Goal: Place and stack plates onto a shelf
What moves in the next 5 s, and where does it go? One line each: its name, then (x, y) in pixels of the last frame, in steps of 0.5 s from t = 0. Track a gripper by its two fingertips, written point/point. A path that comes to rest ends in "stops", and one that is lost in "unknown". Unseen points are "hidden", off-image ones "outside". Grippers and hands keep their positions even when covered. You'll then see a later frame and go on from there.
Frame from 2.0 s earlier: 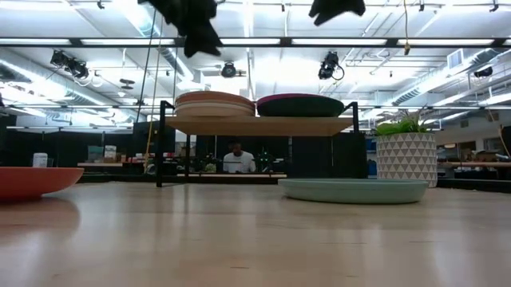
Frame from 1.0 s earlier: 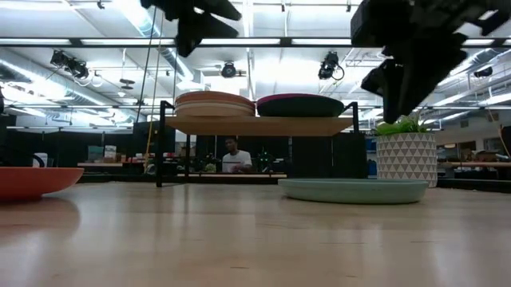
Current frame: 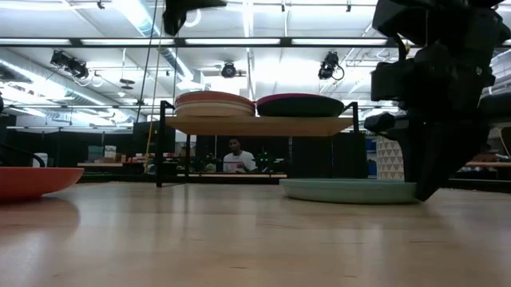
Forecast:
pale green plate: (354, 191) (331, 112) (262, 27) (229, 33) (220, 67) (216, 103) stops
robot's left gripper: (227, 6)/outside outside outside outside outside outside outside outside outside stops
robot's right gripper: (416, 197)/(409, 196) (385, 89)/(384, 90) outside (243, 39)/(243, 38) (222, 76)/(222, 76) (224, 82)/(223, 80) (254, 38)/(254, 38) (336, 19)/(329, 30) (475, 74)/(457, 88) outside outside

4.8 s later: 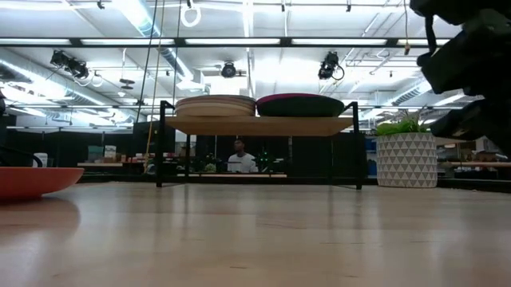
blue plate: hidden hidden (508, 116) (326, 33) (302, 80) (301, 92) (301, 97) stops
robot's left gripper: outside outside outside outside outside outside (174, 26)/(172, 12) (121, 114)/(111, 103) (111, 149)/(100, 142) (62, 129)/(57, 115) outside
robot's right gripper: outside outside outside (330, 59)/(330, 59) (326, 85)/(326, 85) (325, 109)/(328, 112) (330, 77)/(334, 80) (316, 32)/(318, 38) (304, 9)/(305, 16) (301, 5)/(303, 12) (301, 5)/(303, 12)

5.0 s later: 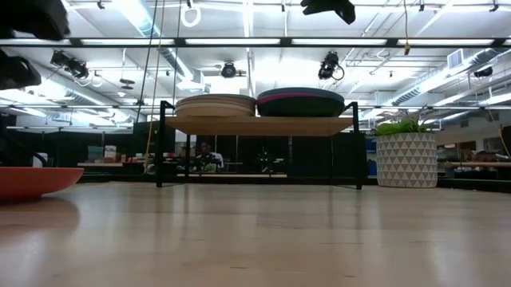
red plate: (13, 183) (13, 183) (15, 175) (38, 151) (139, 81) (205, 37) (248, 11) (283, 0) (289, 25) (291, 73) (302, 73)
robot's left gripper: outside outside outside outside (91, 27)/(89, 25) outside outside outside outside (286, 63)/(286, 63) (286, 71)/(286, 71)
robot's right gripper: (301, 5)/(303, 12) outside/(302, 6) outside/(302, 6) outside/(300, 3) outside/(299, 1) outside/(301, 5) outside/(308, 1) outside outside outside outside

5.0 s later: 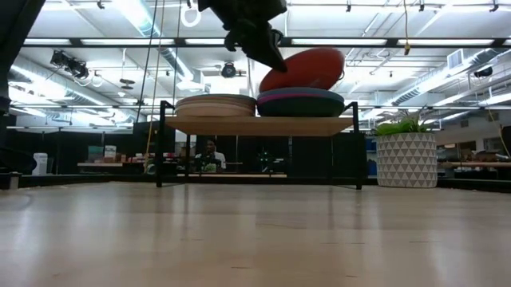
red plate: (302, 73) (301, 83) (301, 92) (301, 92) (300, 93) stops
robot's left gripper: (286, 71)/(286, 71) (284, 74)/(281, 75) (280, 66)/(278, 62) (297, 90)/(296, 89) (295, 106)/(296, 106) (296, 105)/(298, 105) (241, 75)/(240, 69) (199, 105)/(197, 104) (207, 110)/(207, 111) (208, 110)/(209, 112) (210, 84)/(211, 80)

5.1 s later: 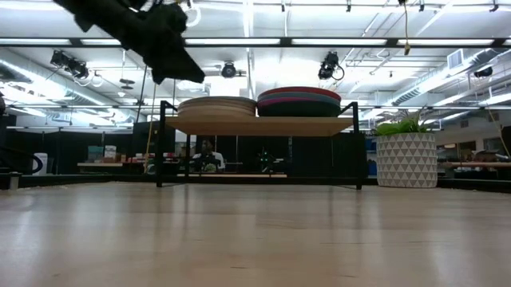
robot's left gripper: (204, 82)/(205, 78) (180, 57)/(180, 57) (161, 81)/(161, 80) (155, 98)/(155, 98) (146, 123)/(146, 122) (138, 139)/(138, 138) stops
robot's right gripper: outside (362, 41)/(363, 43) (376, 84)/(376, 85) (389, 114)/(389, 115) stops

